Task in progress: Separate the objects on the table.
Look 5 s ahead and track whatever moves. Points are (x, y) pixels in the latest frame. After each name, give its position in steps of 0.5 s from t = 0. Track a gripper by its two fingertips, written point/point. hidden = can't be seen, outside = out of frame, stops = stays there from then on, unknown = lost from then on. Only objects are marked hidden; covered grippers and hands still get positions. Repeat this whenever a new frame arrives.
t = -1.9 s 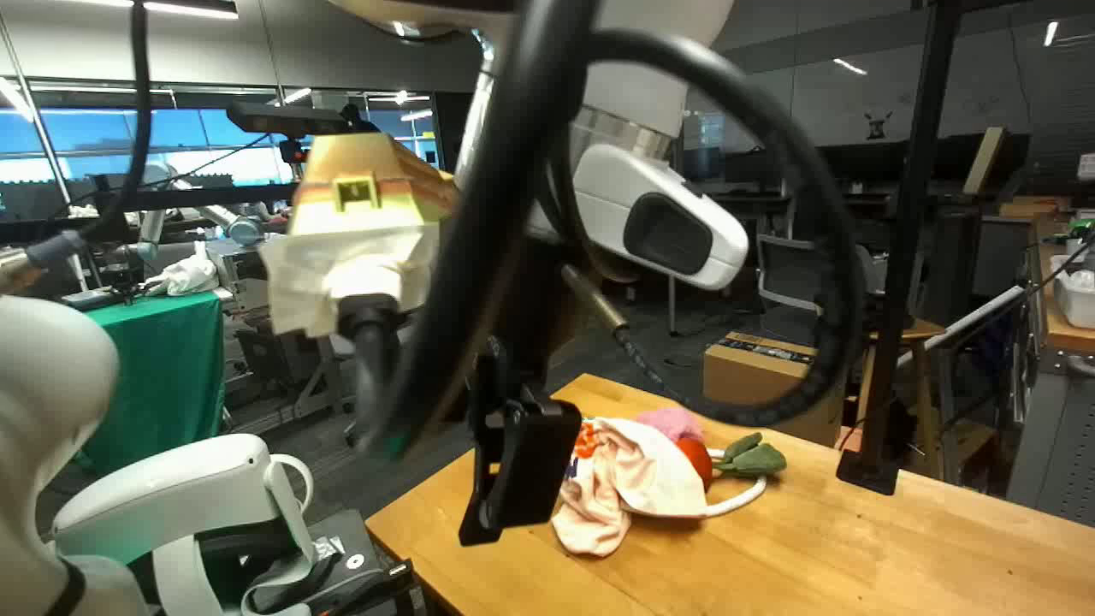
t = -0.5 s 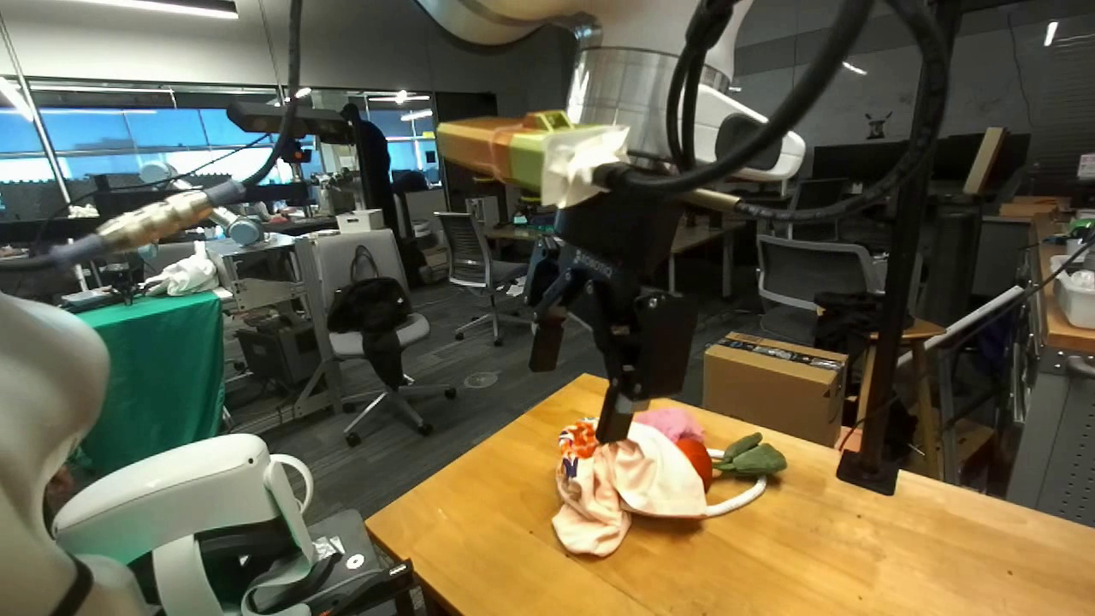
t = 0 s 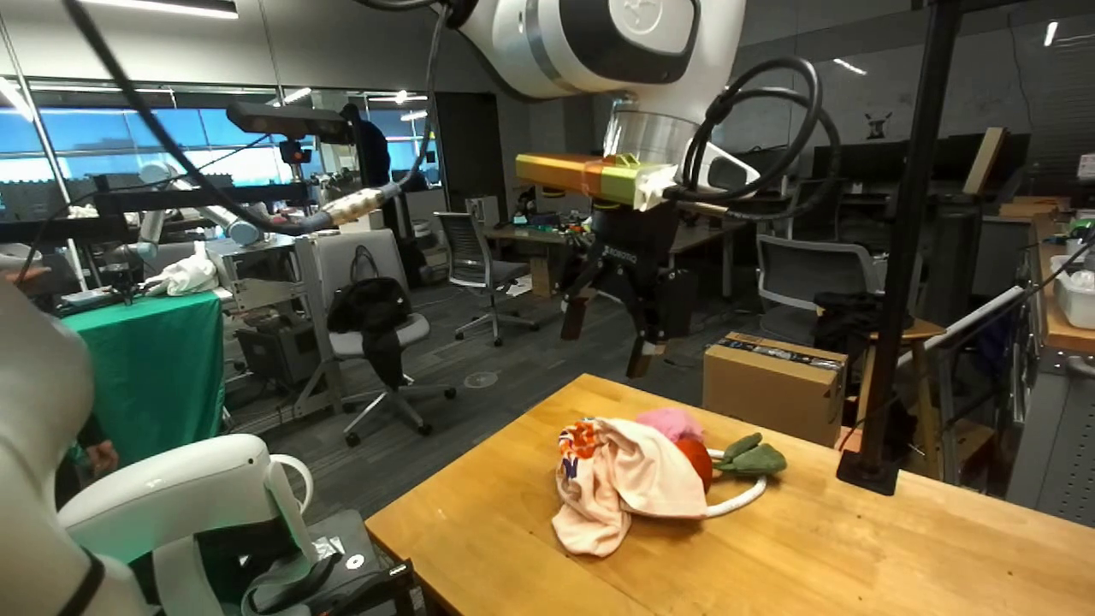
gripper: (638, 376)/(575, 342) (635, 362)/(576, 337) (631, 368)/(576, 345) (631, 390)/(579, 367) (626, 428)/(576, 405) (628, 441)/(581, 420) (635, 456)/(589, 435) (629, 477)/(585, 453) (621, 483)/(588, 463) (610, 482)/(601, 476) (620, 480)/(615, 477)

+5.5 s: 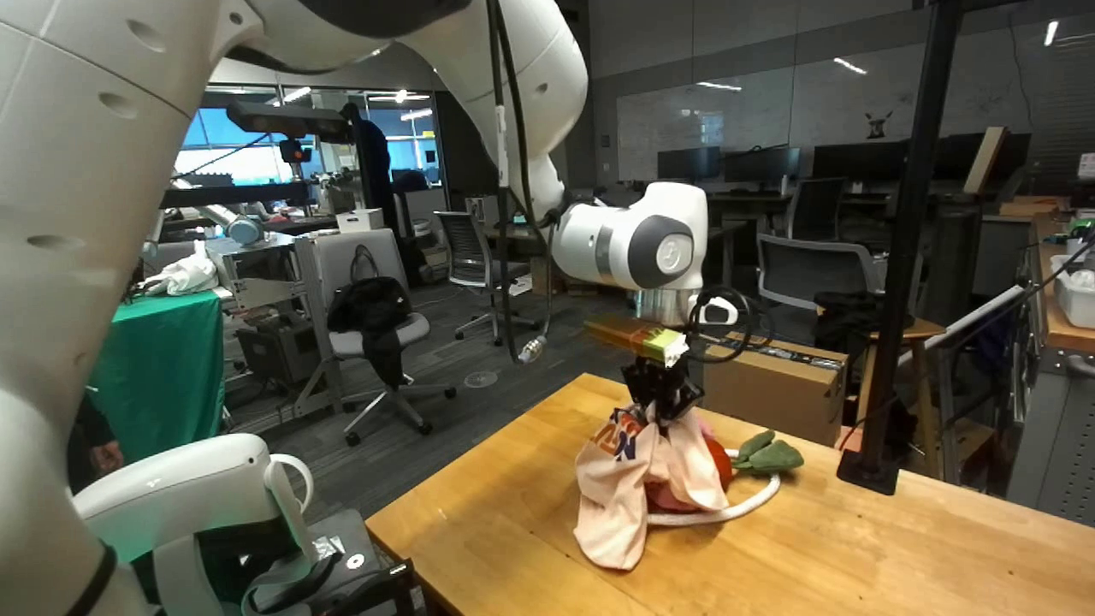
peach printed shirt: (643, 477) (696, 429) (749, 392) (861, 397) (963, 453) (1045, 502) (1092, 529) hidden hidden hidden hidden
gripper: (661, 437)/(655, 434) (716, 369)/(709, 367) (769, 320)/(762, 319) (859, 311)/(849, 310) (988, 336)/(975, 335) outside outside outside outside outside/(1054, 408) (851, 416)/(791, 382)

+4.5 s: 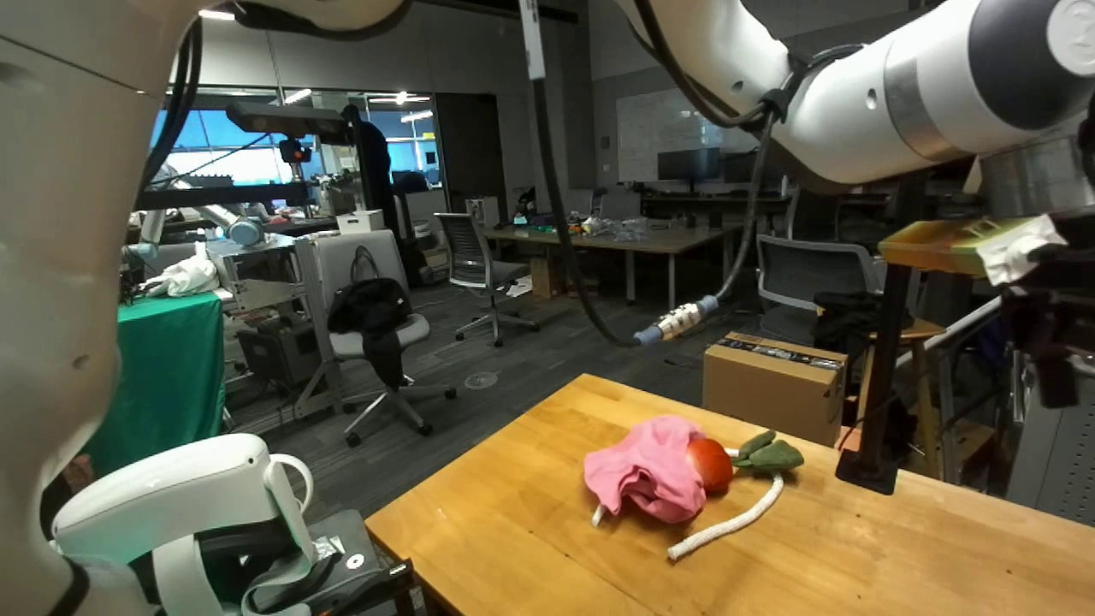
pink cloth: (647, 469) (647, 469) (647, 469) (647, 469) (646, 470) (646, 474) (645, 479) (643, 484) (641, 488) (636, 484) (616, 474)
gripper: outside/(1076, 412) (865, 416)/(804, 381) (725, 423)/(674, 392) (676, 453)/(629, 420) (678, 471)/(636, 437) (677, 484)/(638, 449) (674, 493)/(637, 458) (668, 500)/(631, 465) (653, 503)/(635, 485) (630, 490)/(629, 489) (616, 465)/(614, 463)

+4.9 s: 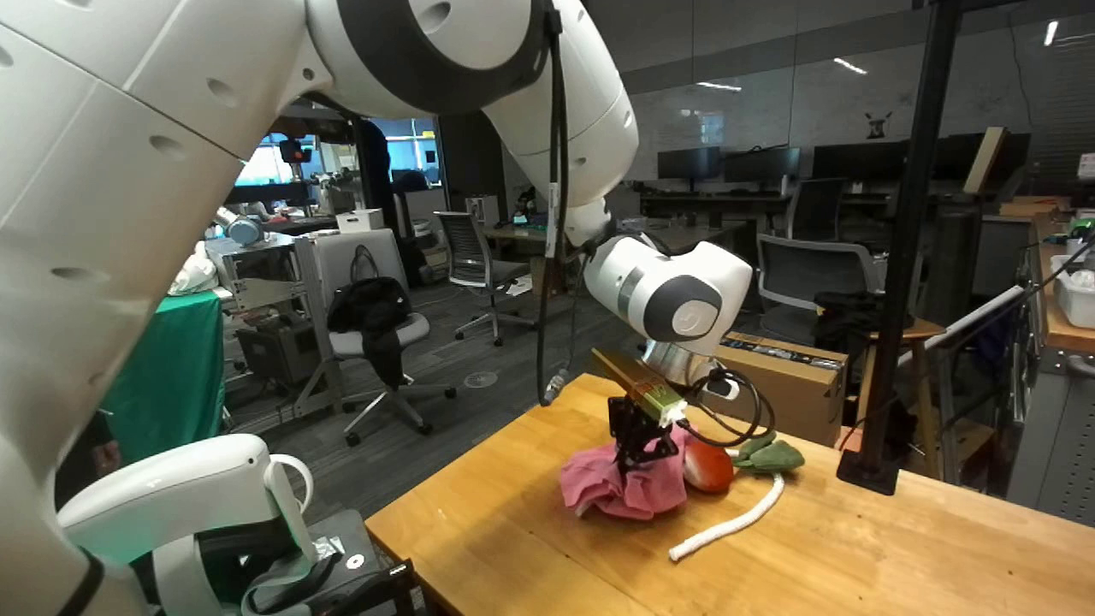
pink cloth: (626, 477) (588, 466) (550, 455) (518, 447) (507, 447) (493, 479) (481, 520) stops
gripper: (620, 473)/(618, 472) (598, 435)/(596, 434) (554, 408)/(552, 407) (514, 413)/(513, 411) (492, 413)/(491, 411) (492, 411)/(491, 408) (506, 428)/(490, 393) (549, 453)/(516, 405) (613, 448)/(568, 412) (668, 442)/(621, 415) (713, 446)/(668, 424)

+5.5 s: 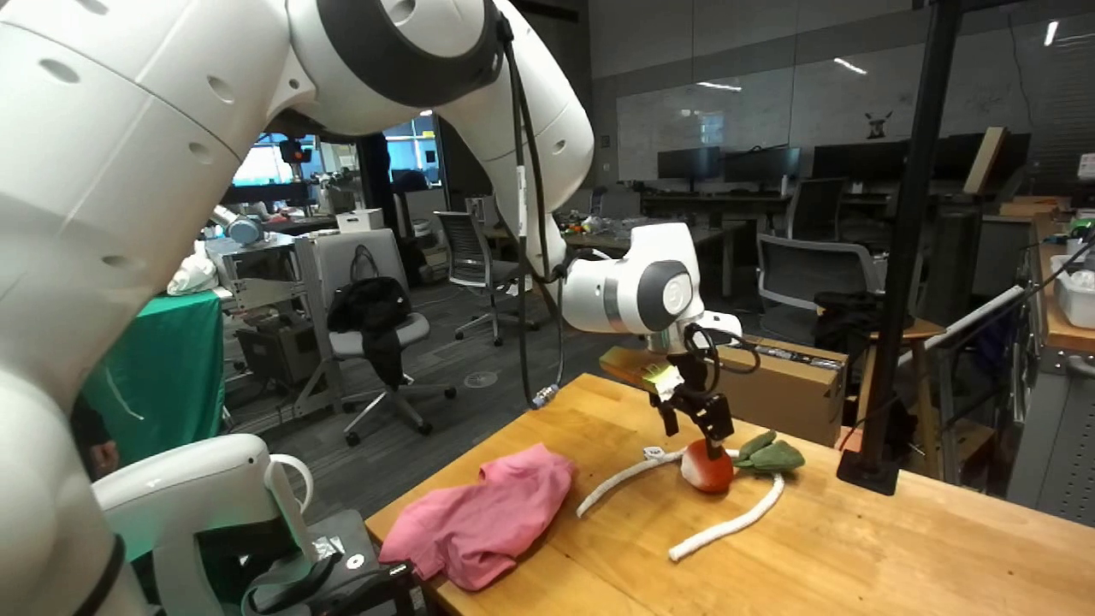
red plush radish with green leaves: (734, 462) (734, 462) (734, 462) (733, 463) (731, 463) (733, 464) (737, 464) (743, 462) (749, 460) (753, 447) (781, 456)
gripper: (715, 456)/(674, 434) (707, 453)/(669, 431) (702, 445)/(661, 423) (714, 463)/(669, 437) (701, 475)/(657, 447) (708, 477)/(663, 450) (727, 487)/(680, 459) (727, 486)/(702, 471) (728, 476)/(719, 470) (738, 444)/(729, 439) (765, 452)/(755, 446)

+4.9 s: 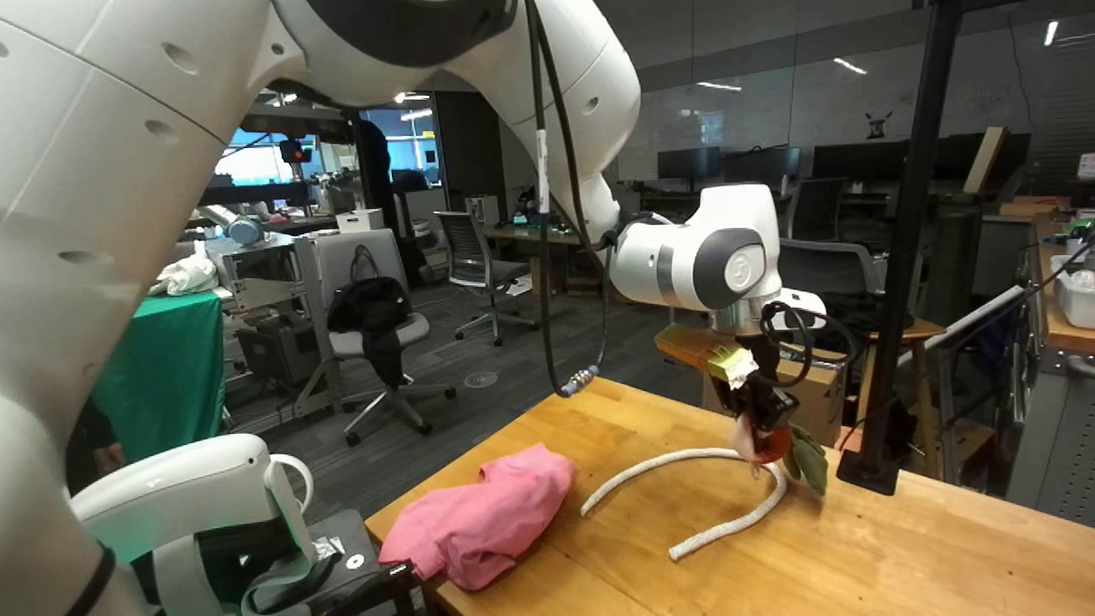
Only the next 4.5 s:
red plush radish with green leaves: (777, 448) (806, 506) (783, 543) (756, 578) (737, 594) stops
gripper: (761, 447)/(751, 442) (781, 498)/(771, 490) (772, 552)/(764, 542) (723, 587)/(716, 576) (702, 602)/(679, 564) (705, 560)/(672, 515) (686, 467)/(649, 436) (665, 434)/(624, 408) (660, 450)/(617, 425) (653, 466)/(612, 441)

